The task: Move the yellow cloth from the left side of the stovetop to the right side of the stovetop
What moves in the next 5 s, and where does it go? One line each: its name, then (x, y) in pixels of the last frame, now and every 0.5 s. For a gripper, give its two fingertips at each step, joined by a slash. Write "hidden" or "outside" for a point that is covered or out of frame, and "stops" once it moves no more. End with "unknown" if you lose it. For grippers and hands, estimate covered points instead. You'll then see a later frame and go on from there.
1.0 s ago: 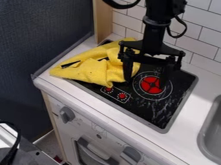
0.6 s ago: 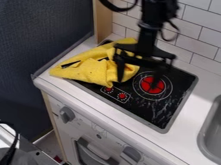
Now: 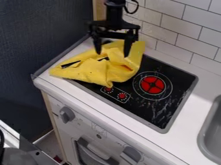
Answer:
yellow cloth: (104, 64) (104, 64) (103, 65) (103, 65) (103, 65) (114, 71) (126, 76) (137, 82) (138, 83) (137, 82) (136, 83)
black robot gripper: (99, 54)/(126, 57) (100, 54)/(126, 56) (104, 55)/(125, 56) (109, 56)/(122, 57) (114, 58)/(120, 58) (138, 72)/(144, 74) (162, 87)/(169, 90) (186, 102)/(193, 106) (184, 100)/(201, 107) (169, 84)/(198, 96) (154, 68)/(183, 82)

